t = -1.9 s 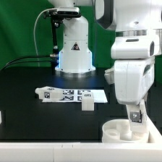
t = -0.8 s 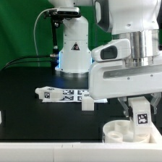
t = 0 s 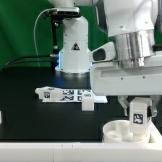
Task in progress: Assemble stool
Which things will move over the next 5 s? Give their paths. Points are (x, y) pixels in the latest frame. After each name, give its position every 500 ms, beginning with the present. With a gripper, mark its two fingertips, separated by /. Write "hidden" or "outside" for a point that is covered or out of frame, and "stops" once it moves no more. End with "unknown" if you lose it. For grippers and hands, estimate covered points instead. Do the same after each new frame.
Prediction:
white stool leg with tags: (140, 118) (144, 119) (145, 119) (145, 120) (146, 120) (146, 120) (145, 120) (143, 119) (142, 118) (144, 116) (141, 117)
gripper: (133, 116)/(149, 116) (137, 115)/(148, 118) (135, 108)/outside (133, 109)/outside (133, 109)/(158, 102) (147, 113)/(155, 104) (155, 122)/(148, 111) (153, 122)/(149, 115) (147, 121)/(154, 117) (142, 118)/(156, 117) (132, 119)/(148, 121)

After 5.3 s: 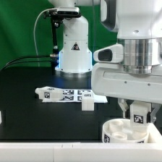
white stool leg with tags: (140, 118) (139, 119) (139, 119) (139, 119) (139, 119) (139, 119) (139, 119) (140, 120) (141, 120) (143, 121) (144, 121)
gripper: (131, 119)/(147, 122) (129, 117)/(138, 122) (127, 113)/(150, 121) (125, 108)/(158, 109) (127, 109)/(156, 104) (130, 113)/(145, 102) (135, 115)/(137, 103) (140, 122)/(137, 113) (136, 121)/(141, 115) (135, 120)/(147, 117) (135, 118)/(151, 120)

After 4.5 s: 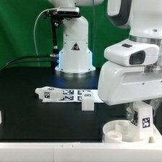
gripper: (135, 120)/(147, 117) (135, 118)/(151, 120) (137, 117)/(152, 121) (147, 117)/(153, 123) (139, 113)/(161, 122) (135, 111)/outside (135, 110)/outside (142, 109)/(159, 101) (150, 109)/(151, 100) (158, 121)/(141, 110) (149, 120)/(140, 112)

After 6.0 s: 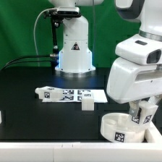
white stool leg with tags: (142, 118) (133, 120) (123, 122) (113, 123) (108, 120) stops
round white stool seat: (123, 128) (123, 128) (124, 130) (126, 132) (126, 132) (126, 134) stops
gripper: (137, 115)/(147, 112) (118, 116)/(135, 117) (115, 116)/(130, 122) (111, 115)/(121, 123) (107, 113)/(108, 120) (108, 110)/(108, 119) (112, 88)/(114, 98) (112, 90)/(115, 100) (112, 83)/(121, 90) (100, 89)/(118, 94) (95, 92)/(120, 96)

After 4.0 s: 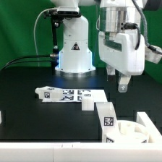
white stool leg with tags: (88, 101) (88, 101) (88, 101) (88, 101) (88, 101) (88, 101) (88, 101) (87, 101) (87, 98) (90, 84) (101, 76)
gripper: (112, 83)/(121, 90) (100, 89)/(118, 94) (95, 92)/(120, 96) (83, 94)/(109, 95) (81, 91)/(104, 91) (77, 94)/(100, 95) (74, 95)/(96, 97) (73, 98)/(95, 102) (74, 98)/(93, 102) (83, 90)/(95, 93) (88, 80)/(101, 82)

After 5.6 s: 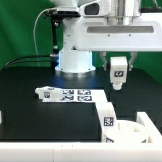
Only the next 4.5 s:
white stool leg with tags: (118, 72) (137, 83) (134, 89) (141, 95) (145, 111) (144, 116) (144, 120) stops
gripper: (110, 70)/(125, 70) (131, 80)/(146, 80) (126, 86)/(142, 87) (130, 92)/(146, 94) (135, 107)/(151, 108) (135, 113)/(150, 113) (134, 118)/(149, 119) (134, 118)/(149, 119) (127, 118)/(155, 119) (129, 109)/(160, 107)

